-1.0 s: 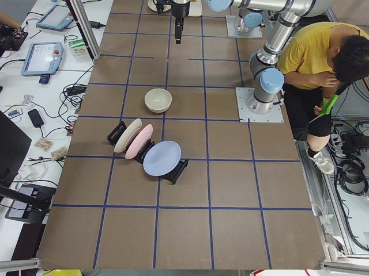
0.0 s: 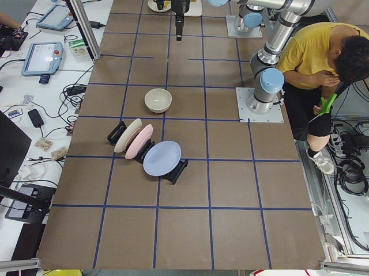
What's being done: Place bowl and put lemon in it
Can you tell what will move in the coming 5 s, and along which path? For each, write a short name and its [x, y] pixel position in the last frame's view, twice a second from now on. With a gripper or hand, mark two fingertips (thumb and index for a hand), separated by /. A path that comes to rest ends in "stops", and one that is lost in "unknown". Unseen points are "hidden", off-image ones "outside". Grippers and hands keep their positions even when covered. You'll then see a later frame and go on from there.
cream bowl: [158, 100] [158, 100] [158, 100] [158, 100] [158, 100] [158, 100] [158, 99] [159, 93] [160, 77] [162, 65] [165, 57]
right gripper: [179, 41]/[179, 37] [171, 62]/[171, 57] [163, 83]/[163, 78] [155, 104]/[156, 99] [155, 110]/[156, 104] [156, 114]/[156, 108] [156, 115]/[157, 110] [157, 107]/[157, 105] [158, 91]/[158, 89] [161, 78]/[161, 76] [166, 67]/[166, 64]

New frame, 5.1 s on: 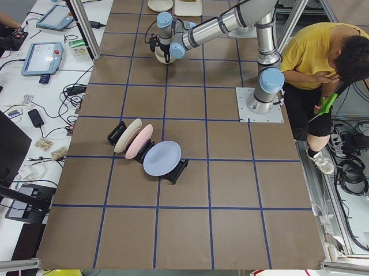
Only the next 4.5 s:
yellow lemon: hidden [161, 7] hidden hidden [165, 50] [166, 52] [167, 53] stops
right gripper: [167, 63]/[167, 61] [166, 64]/[166, 59] [165, 61]/[165, 57] [165, 58]/[165, 54] [163, 54]/[163, 50] [164, 54]/[164, 50] [164, 55]/[164, 51] [166, 54]/[166, 49] [168, 48]/[168, 44] [170, 42]/[170, 38]
left gripper: outside [160, 11]/[161, 7] [162, 22]/[163, 18] [164, 36]/[165, 31] [165, 50]/[166, 46] [166, 53]/[168, 49] [168, 53]/[169, 48] [168, 53]/[170, 48] outside outside
hand on the right: [334, 73]/[339, 76] [333, 70]/[338, 74] [332, 67]/[337, 71] [331, 66]/[336, 70] [331, 69]/[337, 75] [332, 70]/[337, 76] [332, 71]/[336, 77] stops

